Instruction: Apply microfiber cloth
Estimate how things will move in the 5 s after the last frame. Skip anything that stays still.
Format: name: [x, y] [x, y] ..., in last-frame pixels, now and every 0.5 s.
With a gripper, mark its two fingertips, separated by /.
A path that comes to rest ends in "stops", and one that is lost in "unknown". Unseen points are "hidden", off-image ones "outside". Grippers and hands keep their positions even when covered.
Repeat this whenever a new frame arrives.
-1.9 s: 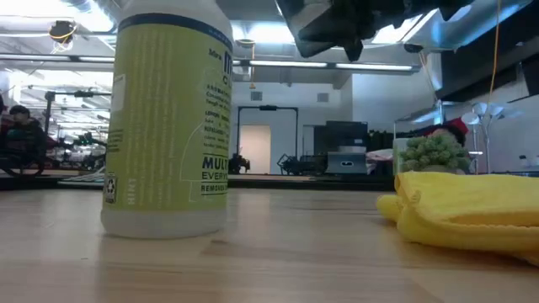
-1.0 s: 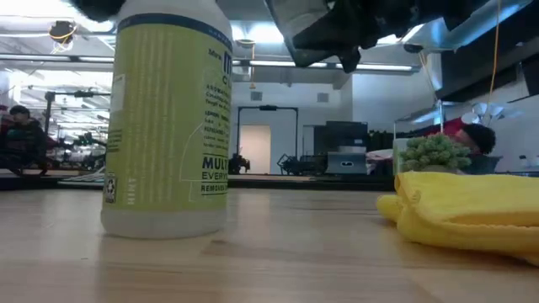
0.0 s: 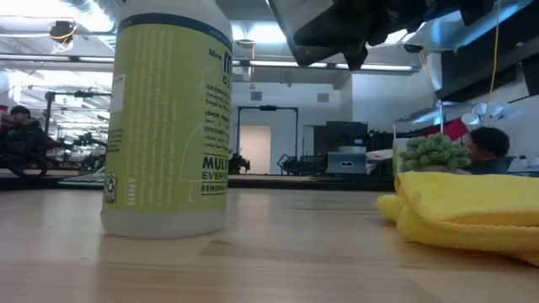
spray bottle with green label: [168, 114] [169, 114] [169, 114] [170, 114] [172, 114] [167, 112] [135, 101] [102, 97] [71, 114] [79, 113] [98, 113]
black smartphone: [296, 17] [270, 15] [244, 13] [233, 13] [232, 16] [231, 18] [234, 18] [241, 18] [262, 24] stops
right gripper: [294, 39]/[302, 45] [266, 31]/[272, 41] [237, 23]/[243, 38] [225, 23]/[231, 39] [225, 27]/[230, 43] [225, 31]/[231, 46] [228, 35]/[234, 47] [235, 41]/[242, 49] [257, 52]/[264, 57] stops

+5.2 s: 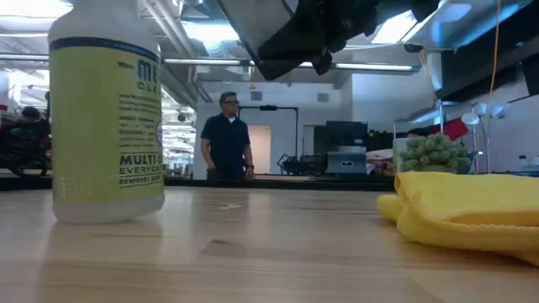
black smartphone: [260, 25] [275, 57] [305, 116] [320, 137] [324, 141] [322, 128] [327, 135] [326, 129] [325, 124] [327, 125] [333, 131]
left gripper: outside outside [167, 45]/[139, 44] [211, 99]/[193, 114] [285, 32]/[272, 72] [309, 88]/[291, 109] [314, 101]/[303, 112] [316, 95]/[306, 107] [318, 90]/[308, 103] [319, 92]/[309, 104] [319, 98]/[311, 109]
right gripper: [257, 54]/[264, 59] [278, 87]/[287, 89] [310, 140]/[318, 140] [324, 160]/[333, 158] [329, 163]/[339, 162] [328, 150]/[338, 151] [339, 163]/[349, 162] [340, 157]/[354, 156] [344, 154]/[356, 146] [373, 154]/[364, 124] [445, 129]/[419, 103]

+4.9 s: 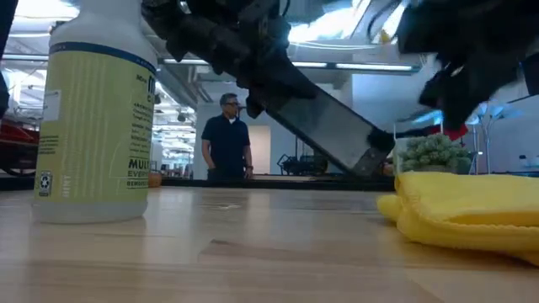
black smartphone: [329, 128] [348, 143] [367, 159] [375, 170] [371, 173] [369, 172] [373, 174] [374, 171] [375, 167] [373, 171] [371, 173]
yellow microfiber cloth: [472, 215] [439, 179] [406, 143] [370, 154] [374, 159] [368, 150] [422, 178] [446, 178] [470, 178] [406, 177] [359, 172]
left gripper: [318, 95]/[309, 106] [326, 112]/[318, 122] [335, 129]/[327, 138] [339, 144]/[330, 153] [336, 151]/[328, 159] [335, 150]/[327, 158] [340, 153]/[332, 160] [340, 151]/[332, 158] [339, 150]/[332, 156] [338, 152]/[330, 158] [337, 153]/[329, 159]
right gripper: [450, 130]/[420, 101] [427, 124]/[415, 109] [404, 117]/[410, 118] [368, 148]/[378, 148] [374, 158]/[383, 155] [367, 139]/[377, 140] [427, 180]/[437, 178] [446, 173]/[457, 174] [465, 165]/[478, 170] [399, 170]/[411, 173] [350, 167]/[361, 169]

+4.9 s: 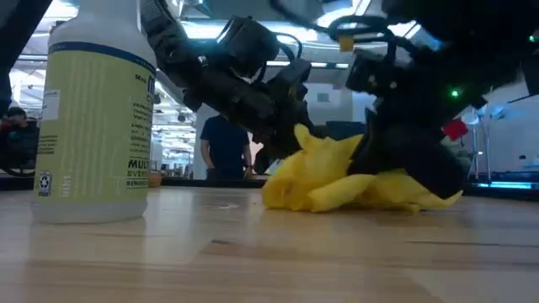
black smartphone: [371, 174] [371, 170] [372, 170] [375, 169] [377, 166] [371, 173] [383, 157] [382, 154] [381, 165] [395, 142] [398, 146]
yellow microfiber cloth: [355, 175] [374, 159] [386, 159] [418, 175] [440, 173] [374, 167] [494, 174] [381, 89] [444, 167] [489, 110] hidden
left gripper: [337, 153]/[329, 160] [337, 150]/[329, 157] [338, 150]/[330, 157] [341, 149]/[333, 156] [342, 145]/[335, 152] [337, 148]/[329, 156] [349, 138]/[355, 130] [347, 136]/[352, 131] [345, 141]/[350, 137] [354, 123]/[359, 116] [357, 129]/[358, 117]
right gripper: [347, 173]/[358, 175] [363, 142]/[374, 144] [375, 143]/[386, 144] [418, 172]/[428, 171] [445, 166]/[455, 164] [366, 148]/[377, 149] [503, 157]/[513, 156] [380, 66]/[390, 69] [440, 156]/[450, 153] [505, 102]/[513, 104] outside

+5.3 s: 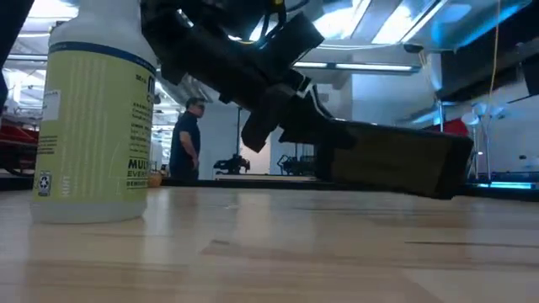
black smartphone: [394, 159] [413, 113] [432, 68] [441, 49] [439, 54] [448, 63] [401, 63] [364, 56] [349, 49] [306, 26] [265, 4]
left gripper: [355, 141]/[354, 127] [367, 102]/[368, 87] [379, 62]/[382, 48] [385, 46]/[388, 32] [382, 50]/[386, 35] [352, 94]/[361, 79] [359, 45]/[349, 65] [347, 41]/[337, 65] [337, 40]/[333, 56] [304, 20]/[302, 32] [274, 0]/[271, 10]
right gripper: outside outside [446, 94]/[467, 46] [446, 93]/[467, 46] [467, 76]/[473, 56] [480, 77]/[483, 64] [410, 75]/[412, 55] [376, 67]/[380, 46] [367, 62]/[370, 41] [364, 83]/[363, 65] [351, 101]/[347, 87]

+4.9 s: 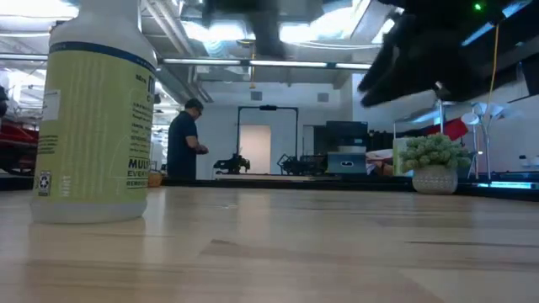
spray bottle with green label: [98, 115] [98, 115] [98, 115] [98, 115] [98, 115] [98, 115] [101, 115] [111, 116] stops
black smartphone: [265, 4] hidden [25, 116] [15, 134] [13, 145] [13, 148] [16, 143] [27, 119] [34, 99] [58, 82] [88, 72]
left gripper: [274, 0]/[271, 10] outside [52, 91]/[62, 84] [34, 112]/[45, 108] [32, 121]/[42, 117] [33, 123]/[43, 119] [38, 119]/[48, 113] [52, 99]/[62, 94] [60, 80]/[71, 75] [80, 62]/[91, 57] [105, 52]/[115, 47]
right gripper: [362, 104]/[358, 89] [309, 86]/[304, 79] [279, 108]/[276, 93] [248, 94]/[244, 85] [220, 109]/[218, 98] [234, 139]/[231, 131] [227, 99]/[224, 115] [204, 46]/[209, 49] outside outside outside

